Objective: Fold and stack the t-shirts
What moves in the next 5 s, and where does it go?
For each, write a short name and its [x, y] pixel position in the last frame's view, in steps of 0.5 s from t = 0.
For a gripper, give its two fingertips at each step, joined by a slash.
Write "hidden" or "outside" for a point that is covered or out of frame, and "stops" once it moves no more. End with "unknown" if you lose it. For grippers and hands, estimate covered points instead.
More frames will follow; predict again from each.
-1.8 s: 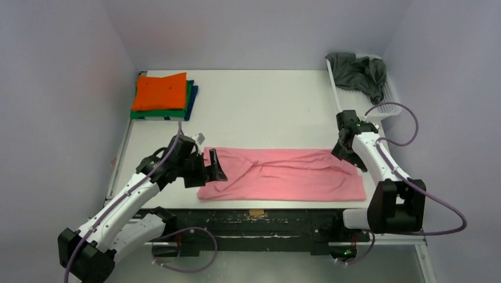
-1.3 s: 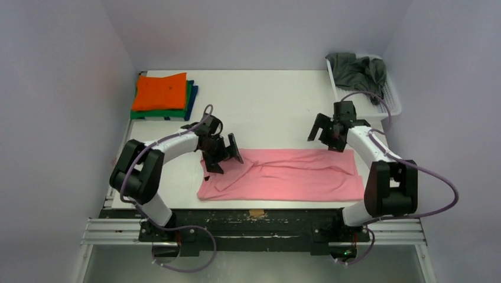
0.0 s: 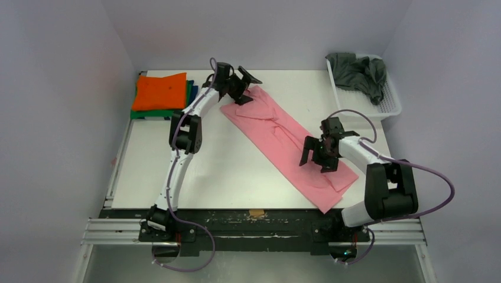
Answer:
pink t-shirt: [289, 147] [268, 145] [260, 150] [261, 150] [265, 148] [271, 142] [276, 134] stops
robot's left gripper: [253, 98]/[261, 83] [240, 85]/[247, 70] [229, 81]/[241, 67] [200, 98]/[216, 88] [200, 165]/[216, 155] [214, 156]/[232, 147] [233, 170]/[251, 166] [242, 189]/[254, 186] [253, 195]/[253, 195] stops
robot's right gripper: [300, 165]/[318, 171] [264, 175]/[282, 175] [254, 168]/[274, 164] [227, 119]/[244, 112] [235, 110]/[251, 106] [255, 89]/[270, 94] [262, 87]/[277, 92] [285, 135]/[302, 139] [297, 182]/[312, 186] [297, 188]/[307, 191] [302, 188]/[302, 188]

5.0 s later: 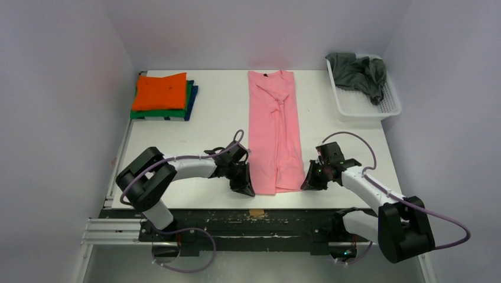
pink t-shirt: [276, 134] [275, 146] [275, 136] [275, 126] [275, 121] [275, 120] [275, 120] [275, 120] [275, 120] [276, 121] [275, 129]
robot's left gripper: [254, 195]/[254, 195] [246, 206]/[246, 206] [254, 181]/[254, 181] [255, 138]/[255, 138] [256, 119]/[256, 119] [249, 114]/[258, 112] [236, 130]/[251, 127] [244, 154]/[252, 151] [249, 153]/[250, 153] [250, 152]/[250, 152] [244, 165]/[244, 165]
robot's right gripper: [302, 188]/[302, 188] [302, 206]/[302, 206] [295, 181]/[295, 181] [295, 139]/[295, 139] [299, 121]/[299, 121] [294, 113]/[303, 117] [298, 130]/[311, 135] [300, 153]/[308, 157] [298, 151]/[302, 153] [298, 154]/[300, 155] [300, 169]/[300, 169]

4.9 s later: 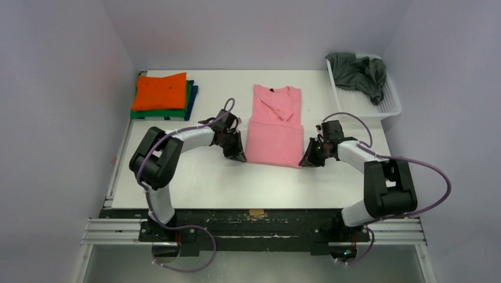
pink t-shirt: [276, 127] [272, 137] [271, 133] [269, 125] [268, 122] [268, 123] [269, 123] [271, 124] [247, 120] [216, 109] [199, 95]
robot's left gripper: [246, 161]/[246, 161] [243, 169]/[243, 169] [244, 122]/[244, 122] [246, 98]/[246, 98] [248, 97]/[252, 95] [242, 109]/[257, 101] [250, 123]/[265, 117] [257, 125]/[257, 125] [231, 114]/[231, 114] [201, 98]/[201, 98] [187, 79]/[187, 79]
robot's right gripper: [300, 164]/[300, 164] [300, 174]/[300, 174] [295, 131]/[295, 131] [296, 110]/[296, 110] [293, 104]/[296, 107] [294, 102]/[306, 111] [294, 111]/[307, 119] [295, 112]/[307, 118] [302, 107]/[316, 113] [311, 104]/[328, 111] [316, 104]/[334, 111]

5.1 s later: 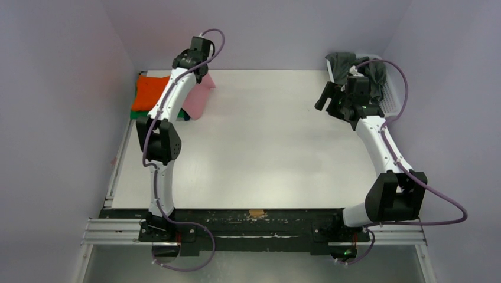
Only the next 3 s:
pink t-shirt: [196, 93] [190, 79] [179, 79] [165, 89] [160, 91] stops
robot's left gripper: [185, 77]/[185, 77] [173, 65]/[173, 65] [161, 68]/[161, 68] [138, 88]/[138, 88] [125, 87]/[145, 80] [126, 85]/[145, 71] [185, 135]/[206, 127]
robot's right gripper: [317, 104]/[334, 112] [318, 104]/[335, 112] [317, 107]/[334, 114] [317, 109]/[334, 116] [316, 110]/[333, 118] [323, 106]/[344, 115] [327, 125]/[347, 135]

